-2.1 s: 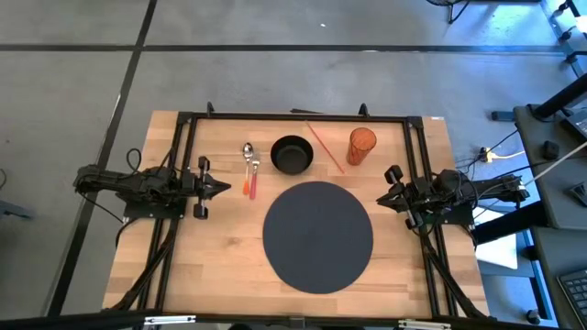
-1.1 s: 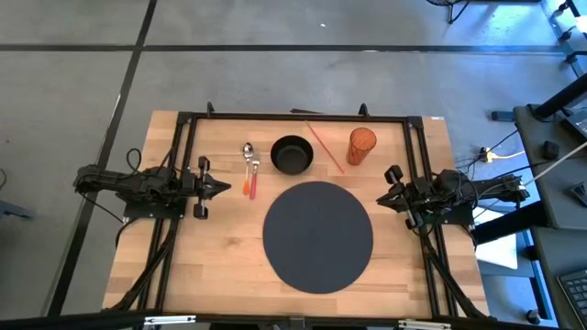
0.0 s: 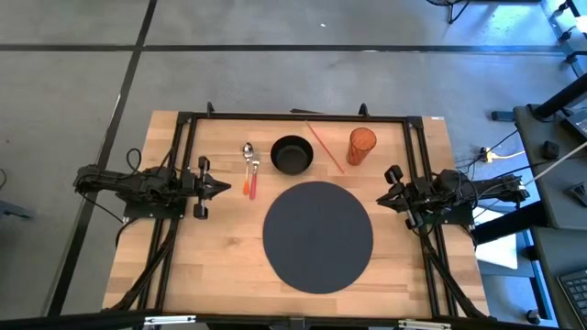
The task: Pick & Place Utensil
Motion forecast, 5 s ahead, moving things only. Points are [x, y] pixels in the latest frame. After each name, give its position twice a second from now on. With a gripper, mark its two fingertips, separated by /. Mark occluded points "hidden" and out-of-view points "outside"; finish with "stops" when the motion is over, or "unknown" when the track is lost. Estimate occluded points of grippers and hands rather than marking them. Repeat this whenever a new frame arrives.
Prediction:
robot's left gripper: [231, 186]/[231, 186] [231, 186]/[231, 186] [229, 184]/[229, 184] [231, 183]/[231, 184] [232, 179]/[232, 179] [234, 170]/[234, 170] [268, 157]/[268, 158] [297, 160]/[298, 163] [298, 161]/[296, 174] [291, 162]/[290, 175] [288, 168]/[287, 180]
robot's right gripper: [379, 203]/[378, 201] [379, 203]/[378, 201] [379, 202]/[378, 201] [374, 189]/[374, 187] stops

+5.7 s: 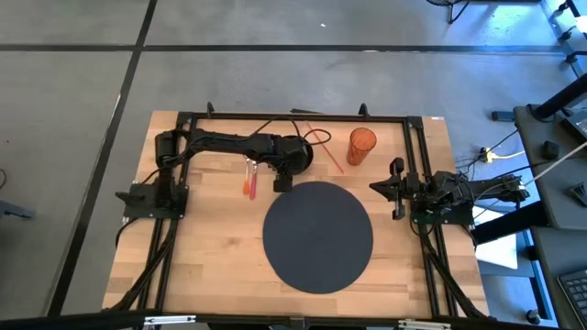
black bowl: [292, 155] [293, 156] [295, 157] [307, 182] [314, 215] [318, 232] stops
robot's left gripper: [291, 164]/[291, 176] [291, 168]/[291, 173] [293, 178]/[293, 179] [300, 209]/[300, 209] [300, 238]/[300, 239] [306, 253]/[306, 254] [305, 255]/[305, 255] [305, 253]/[304, 255] [313, 254]/[309, 260] [309, 250]/[305, 257] [299, 234]/[297, 238]

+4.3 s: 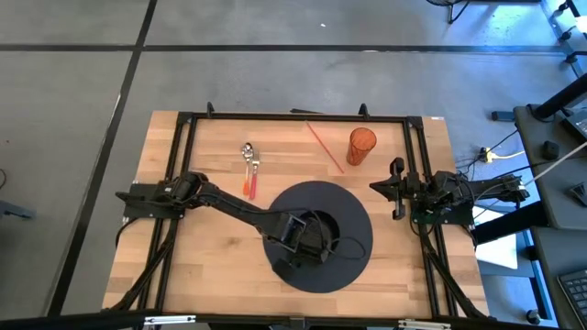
robot's left gripper: [309, 250]/[304, 257] [305, 244]/[301, 251] [296, 212]/[296, 212] [294, 213]/[294, 213] [297, 215]/[297, 215] [298, 216]/[298, 216] [296, 212]/[296, 212] [292, 190]/[292, 191] [259, 159]/[259, 159] [237, 158]/[237, 158] [234, 148]/[234, 148]

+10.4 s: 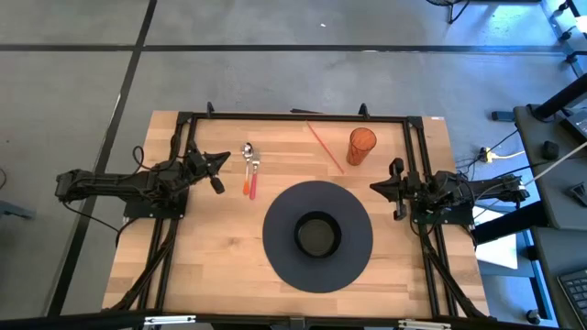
robot's right gripper: [371, 187]/[371, 186] [371, 187]/[371, 186] [370, 186]/[370, 185] [371, 185]/[370, 185] [377, 175]/[377, 174] [362, 163]/[363, 162] [359, 153]/[361, 149] [355, 157]/[361, 142] [355, 154]/[362, 141] [358, 145]/[366, 136] [353, 155]/[360, 145]

